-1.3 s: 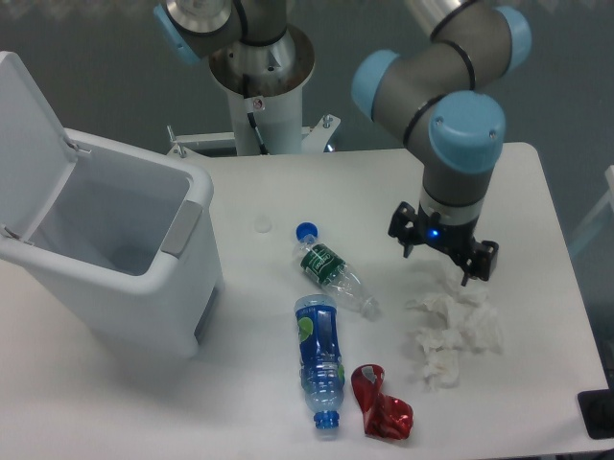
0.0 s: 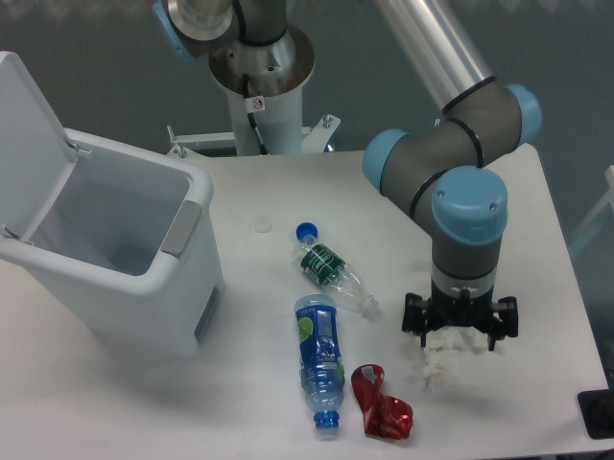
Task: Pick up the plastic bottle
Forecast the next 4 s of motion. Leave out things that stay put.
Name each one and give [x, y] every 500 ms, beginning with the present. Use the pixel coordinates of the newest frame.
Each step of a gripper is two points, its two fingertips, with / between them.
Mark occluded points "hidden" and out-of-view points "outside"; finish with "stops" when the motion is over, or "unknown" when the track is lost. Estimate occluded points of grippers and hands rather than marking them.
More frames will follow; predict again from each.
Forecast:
blue-labelled plastic bottle: [320, 358] [320, 358] [320, 358] [320, 358] [320, 358] [320, 358] [320, 358] [325, 349] [320, 328]
gripper: [489, 347]/[427, 347] [447, 391]/[385, 391] [376, 417]/[315, 413] [341, 415]/[284, 408] [352, 422]/[297, 418] [351, 425]/[305, 422] [334, 427]/[315, 425] [336, 422]/[325, 422] [323, 404]/[323, 404]

